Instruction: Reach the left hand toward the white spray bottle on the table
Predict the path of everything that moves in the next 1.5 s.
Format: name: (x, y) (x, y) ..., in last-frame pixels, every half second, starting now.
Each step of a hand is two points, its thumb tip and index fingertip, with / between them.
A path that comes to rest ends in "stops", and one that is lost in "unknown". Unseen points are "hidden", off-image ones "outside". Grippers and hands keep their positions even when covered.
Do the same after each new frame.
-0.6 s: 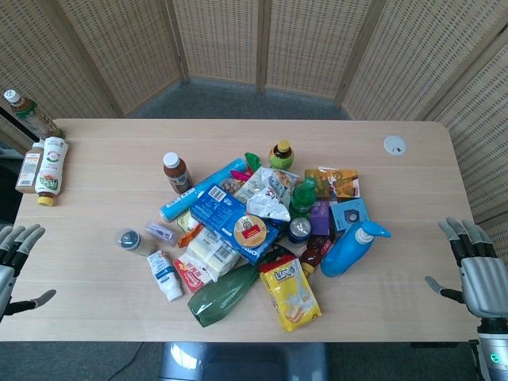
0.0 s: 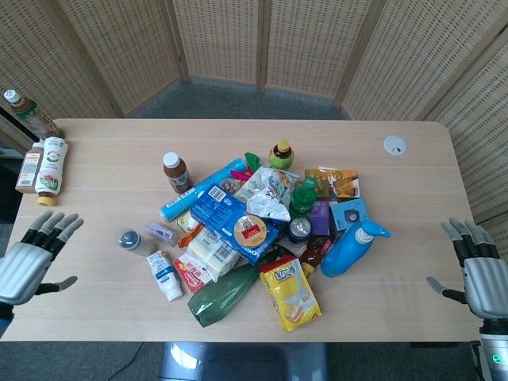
left hand: (76, 278)/(83, 221) (106, 261)/(126, 212) (126, 260)/(144, 223) (133, 254)/(142, 229)
right hand: (428, 278)/(442, 223) (429, 278)/(443, 223) (431, 276)/(448, 221) (435, 275)/(453, 220)

